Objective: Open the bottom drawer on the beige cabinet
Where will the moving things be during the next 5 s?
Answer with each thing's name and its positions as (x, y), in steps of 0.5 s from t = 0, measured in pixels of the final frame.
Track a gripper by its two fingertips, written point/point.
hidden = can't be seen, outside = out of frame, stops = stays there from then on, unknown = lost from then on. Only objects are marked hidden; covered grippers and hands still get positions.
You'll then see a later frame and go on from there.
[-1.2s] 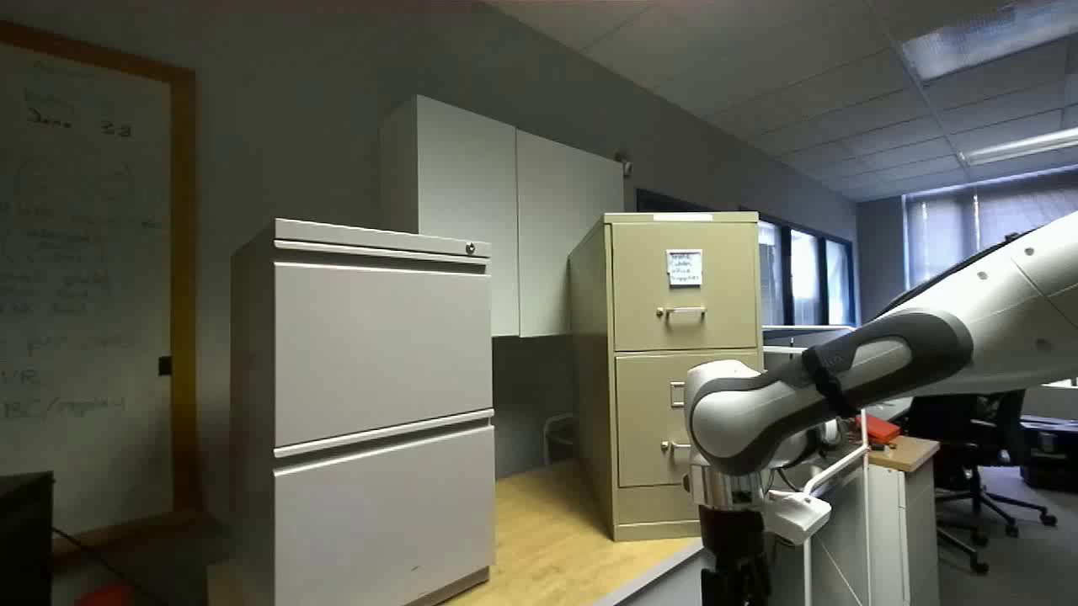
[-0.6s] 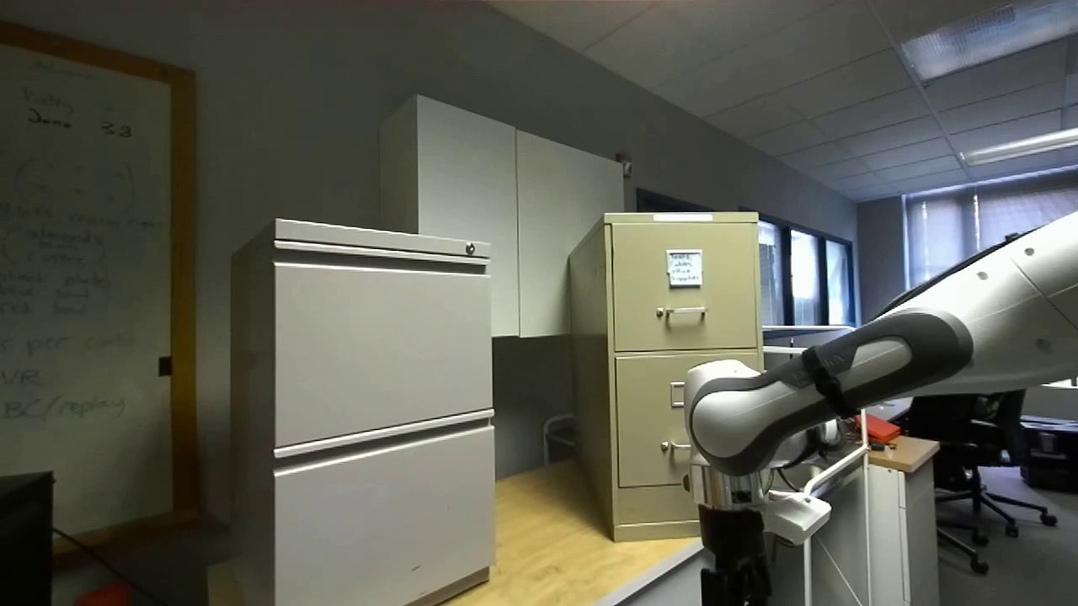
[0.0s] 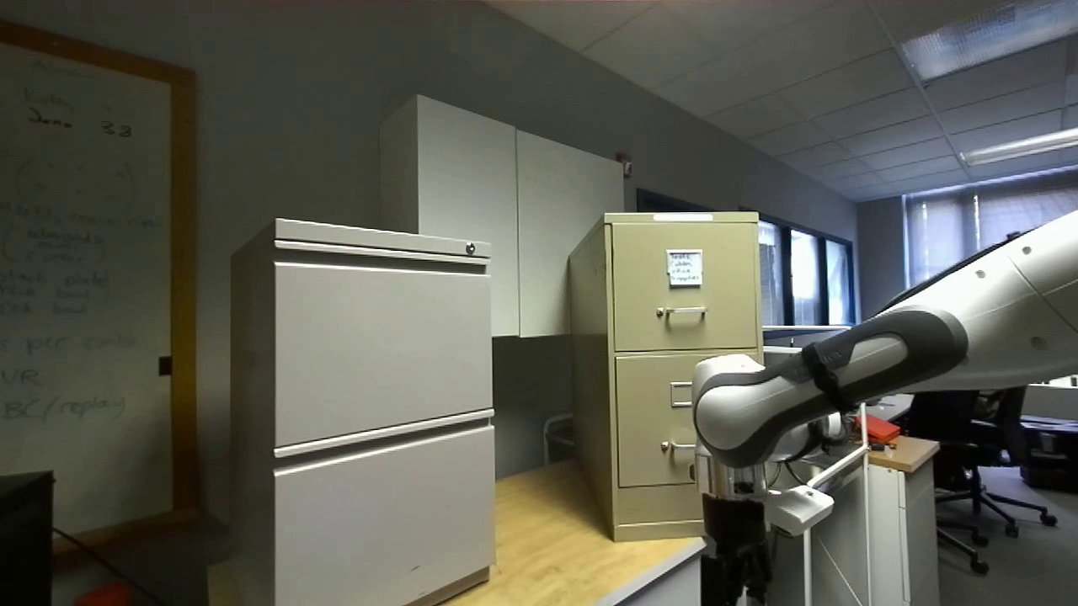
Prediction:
gripper: outside (736, 547)/(701, 553) (710, 485)/(678, 473) (699, 449)/(673, 427) (705, 446)/(686, 417) (710, 460)/(693, 427) (717, 470)/(697, 434) (723, 479)/(699, 445) (711, 466)/(690, 445) (715, 451)/(707, 446) (713, 450)/(706, 446)

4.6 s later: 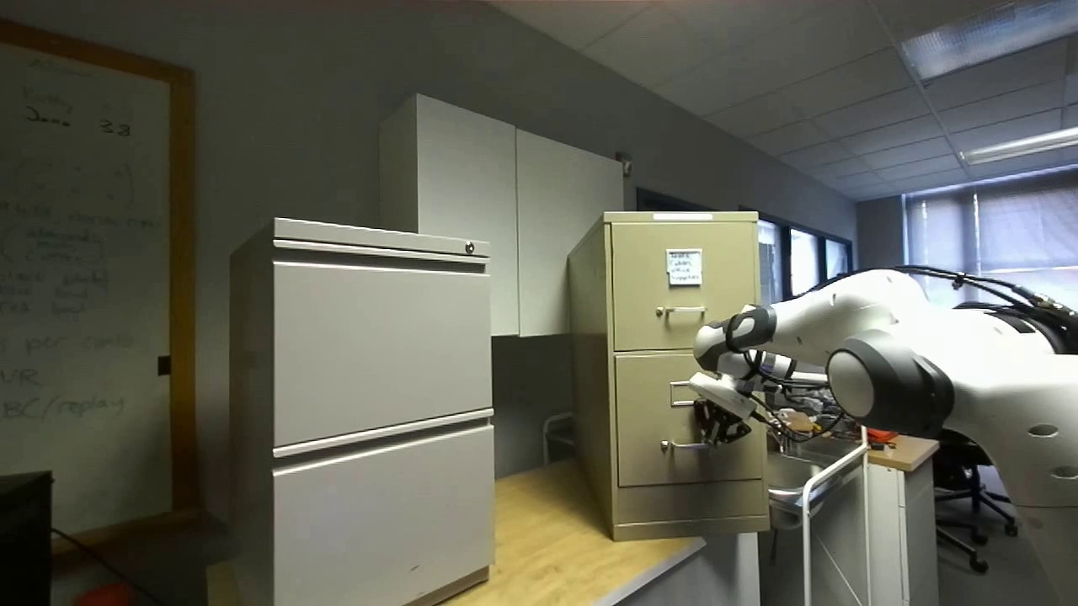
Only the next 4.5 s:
beige cabinet drawer: (687, 419) (687, 419) (687, 419) (687, 419) (690, 422) (696, 426) (706, 433) (717, 443) (728, 451) (736, 456)
gripper: (714, 450)/(707, 446) (713, 450)/(706, 446) (713, 449)/(706, 445) (712, 449)/(706, 444) (715, 450)/(708, 446) (725, 458)/(719, 453) (739, 470)/(733, 463) (756, 484)/(751, 477) (771, 497)/(766, 489) (782, 506)/(777, 497)

